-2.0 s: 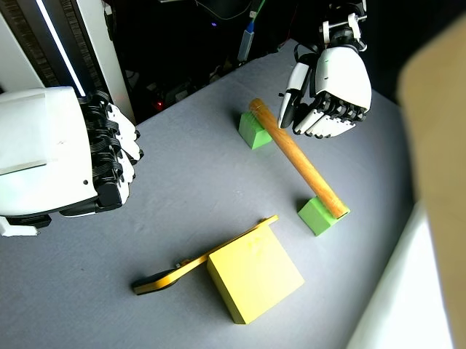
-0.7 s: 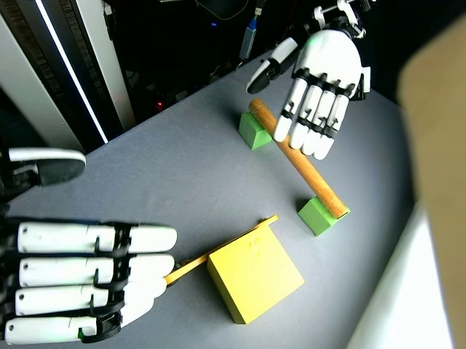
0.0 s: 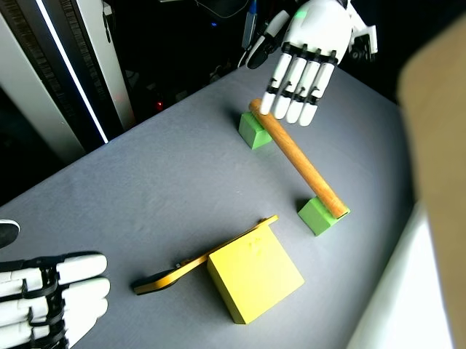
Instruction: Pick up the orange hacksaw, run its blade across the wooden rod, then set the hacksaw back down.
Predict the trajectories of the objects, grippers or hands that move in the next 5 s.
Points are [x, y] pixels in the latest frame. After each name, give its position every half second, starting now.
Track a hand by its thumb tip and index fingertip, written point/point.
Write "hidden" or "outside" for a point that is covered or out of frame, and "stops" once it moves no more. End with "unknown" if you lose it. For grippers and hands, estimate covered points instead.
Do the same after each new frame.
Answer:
left robot hand: [17, 230]/[104, 263] [40, 260]/[117, 294] [64, 262]/[140, 291] [82, 249]/[163, 273] [77, 266]/[154, 299] [86, 272]/[151, 306] [110, 272]/[165, 316] [132, 273]/[184, 319] [149, 265]/[201, 304] [161, 251]/[214, 287] [167, 249]/[219, 282]
right robot hand: [250, 66]/[264, 113] [259, 56]/[281, 102] [255, 43]/[271, 89] [241, 37]/[244, 83] [239, 48]/[242, 95] [244, 58]/[251, 106] [249, 60]/[254, 107] [251, 61]/[255, 108] [252, 62]/[255, 108] stops

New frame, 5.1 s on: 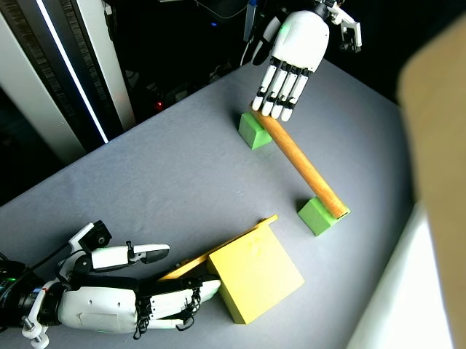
orange hacksaw: [199, 259] [199, 259] [196, 251] [188, 234] [181, 225] [179, 220] [192, 206] [224, 185] [247, 174] [267, 165] [264, 159]
left robot hand: [167, 249]/[219, 282] [168, 250]/[219, 284] [166, 249]/[206, 271] [162, 245]/[183, 248] [157, 236]/[176, 237] [149, 220]/[171, 221] [154, 201]/[176, 201] [177, 176]/[200, 179] [202, 170]/[224, 174] [227, 169]/[248, 172] [230, 162]/[250, 168]

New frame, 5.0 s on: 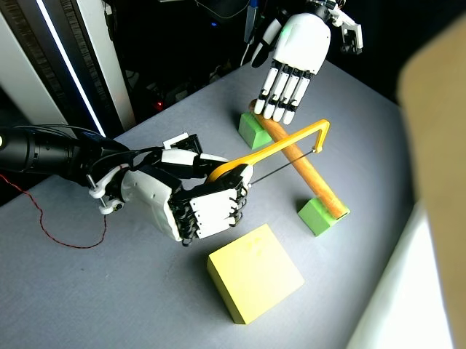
orange hacksaw: [264, 159] [257, 169] [265, 168] [279, 159] [296, 149] [301, 146] [278, 152] [243, 171] [209, 190] [180, 194] [173, 186]
left robot hand: [230, 162]/[250, 168] [228, 176]/[243, 180] [238, 176]/[251, 180] [253, 168]/[266, 172] [272, 159]/[286, 164] [279, 151]/[294, 155] [251, 163]/[268, 167] [209, 178]/[228, 186] [175, 188]/[192, 200] [150, 190]/[159, 205] [146, 184]/[152, 198]
right robot hand: [254, 65]/[257, 112] [255, 67]/[258, 113] [255, 68]/[257, 113] [254, 68]/[257, 114] [254, 69]/[256, 114] [255, 70]/[257, 115] [256, 71]/[258, 115] [257, 72]/[259, 116] [259, 72]/[263, 118] [264, 72]/[269, 118] [266, 70]/[270, 115]

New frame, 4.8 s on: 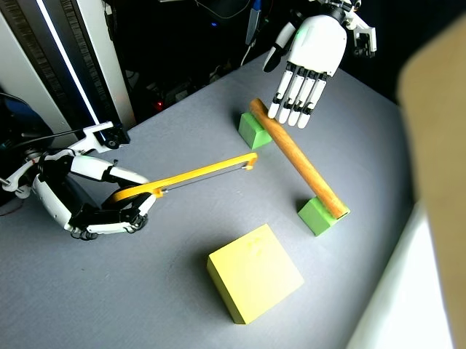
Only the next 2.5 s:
orange hacksaw: [178, 184] [167, 190] [179, 209] [187, 220] stops
left robot hand: [149, 182]/[154, 197] [143, 185]/[149, 198] [141, 183]/[142, 240] [138, 176]/[136, 271] [143, 139]/[167, 226] [152, 97]/[214, 144]
right robot hand: [266, 71]/[271, 116] [267, 69]/[269, 114] [263, 74]/[268, 120] [258, 84]/[266, 131] [249, 92]/[262, 139] [242, 89]/[256, 135]

